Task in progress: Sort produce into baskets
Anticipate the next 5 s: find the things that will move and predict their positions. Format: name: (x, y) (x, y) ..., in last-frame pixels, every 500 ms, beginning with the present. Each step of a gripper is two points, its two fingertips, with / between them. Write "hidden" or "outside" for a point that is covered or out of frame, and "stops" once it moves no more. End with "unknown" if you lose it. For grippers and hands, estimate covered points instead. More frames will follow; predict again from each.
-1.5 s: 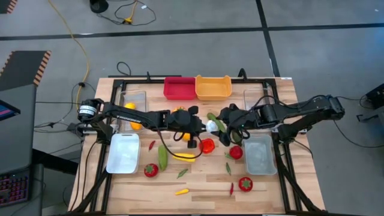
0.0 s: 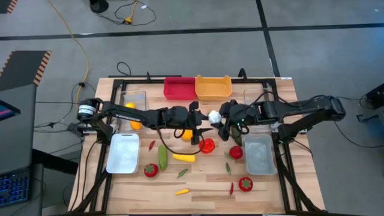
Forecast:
white garlic bulb: (215, 117) hidden hidden hidden hidden (253, 107) (253, 107) (253, 107) (253, 107) hidden hidden
robot's left gripper: (212, 121)/(212, 129) (199, 114)/(200, 123) (190, 118)/(190, 126) (188, 126)/(187, 133) (188, 124)/(187, 132) (188, 125)/(188, 136) (187, 130)/(187, 139) (186, 131)/(185, 140) (188, 129)/(187, 137) (179, 125)/(177, 132) (163, 122)/(160, 129)
robot's right gripper: (211, 123)/(215, 115) (234, 102)/(241, 95) (250, 101)/(257, 96) (249, 103)/(257, 97) (248, 105)/(259, 96) (247, 105)/(259, 96) (247, 106)/(258, 98) (246, 107)/(257, 98) (241, 113)/(251, 103) (234, 115)/(244, 105) (231, 118)/(240, 107)

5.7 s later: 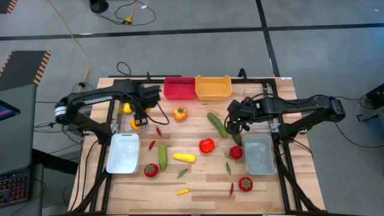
yellow-orange lemon: (144, 109) (134, 113) (133, 114) stops
robot's left gripper: (140, 107)/(142, 115) (128, 113)/(131, 121) (125, 114)/(128, 121) (125, 112)/(128, 122) (125, 112)/(128, 122) (125, 112)/(128, 122) (125, 112)/(128, 122) (125, 111)/(129, 122) (126, 111)/(130, 122) stops
robot's right gripper: (227, 122)/(235, 111) (223, 122)/(230, 111) (222, 122)/(230, 111) (221, 124)/(229, 113) (219, 125)/(226, 113) (219, 128)/(226, 116) (216, 128)/(224, 116) (211, 139)/(215, 125) (206, 149)/(208, 134) (206, 151)/(207, 136) (205, 154)/(206, 141)

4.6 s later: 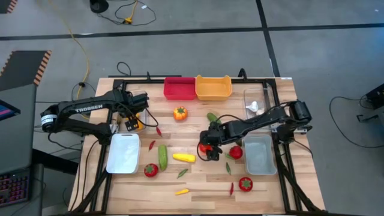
bright red ribbed tomato: (206, 146) (204, 147) (203, 147) (201, 139) (201, 122) (203, 106) (204, 91) (206, 86) (207, 88) stops
robot's left gripper: (128, 111)/(132, 121) (128, 111)/(132, 121) (128, 111)/(132, 121) (128, 111)/(132, 121) (129, 110)/(133, 121) (130, 110)/(134, 121) (130, 110)/(134, 121) (130, 110)/(134, 121) (130, 110)/(134, 121) (133, 108)/(138, 118) (136, 113)/(140, 122)
robot's right gripper: (206, 152)/(207, 137) (205, 153)/(206, 141) (203, 153)/(204, 141) (201, 147)/(201, 135) (200, 118)/(202, 106) (204, 92)/(209, 82) (203, 85)/(209, 76) (202, 88)/(209, 78) stops

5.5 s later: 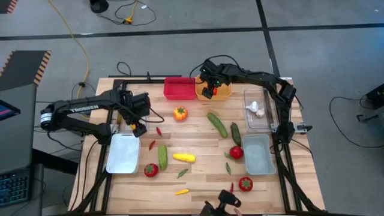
dark red tomato with green stem: (151, 170) (151, 170) (151, 170) (151, 170) (151, 170) (151, 170) (151, 170) (151, 170) (159, 160) (169, 147) (179, 133)
robot's left gripper: (139, 125)/(143, 133) (144, 138)/(148, 149) (145, 155)/(147, 166) (148, 157)/(149, 169) (149, 163)/(150, 176) (151, 164)/(151, 177) (151, 165)/(152, 177) (151, 166)/(152, 176) (153, 165)/(153, 175) (163, 155)/(163, 165) (177, 132)/(177, 141)
robot's right gripper: (205, 91)/(212, 80) (205, 92)/(212, 81) (205, 97)/(211, 85) (203, 100)/(209, 88) (203, 100)/(209, 88) (203, 100)/(209, 88) (203, 100)/(209, 88) (209, 99)/(214, 86) (214, 97)/(219, 83) (215, 107)/(219, 92) (215, 115)/(218, 99)

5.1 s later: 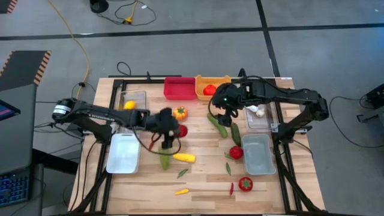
bright red ribbed tomato: (209, 90) (209, 90) (209, 90) (211, 90) (218, 91) stops
dark red tomato with green stem: (181, 131) (194, 98) (202, 88) (207, 82) (206, 88) (204, 89) stops
robot's left gripper: (180, 125)/(181, 135) (192, 94)/(196, 103) (204, 81)/(208, 89) (204, 77)/(209, 86) (202, 78)/(207, 88) (195, 75)/(199, 86) (173, 75)/(178, 87) (161, 91)/(165, 102) (163, 98)/(167, 109) stops
robot's right gripper: (215, 116)/(218, 101) (214, 123)/(216, 107) (213, 125)/(215, 109) (213, 125)/(215, 109) (216, 124)/(218, 108) (221, 127)/(223, 110) (225, 142)/(228, 126) (230, 156)/(231, 139) (233, 155)/(232, 140) (234, 157)/(233, 141) (239, 157)/(238, 142)

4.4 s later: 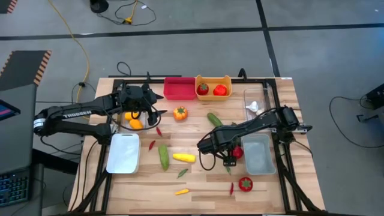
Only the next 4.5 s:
dark red tomato: (236, 152) (236, 152) (236, 151) hidden hidden hidden hidden hidden (213, 88) (213, 88)
robot's right gripper: (233, 157)/(233, 141) (239, 157)/(238, 142) (238, 156)/(237, 142) (238, 155)/(237, 144) (223, 136)/(225, 125) (208, 98)/(213, 89) (212, 87)/(218, 79) stops

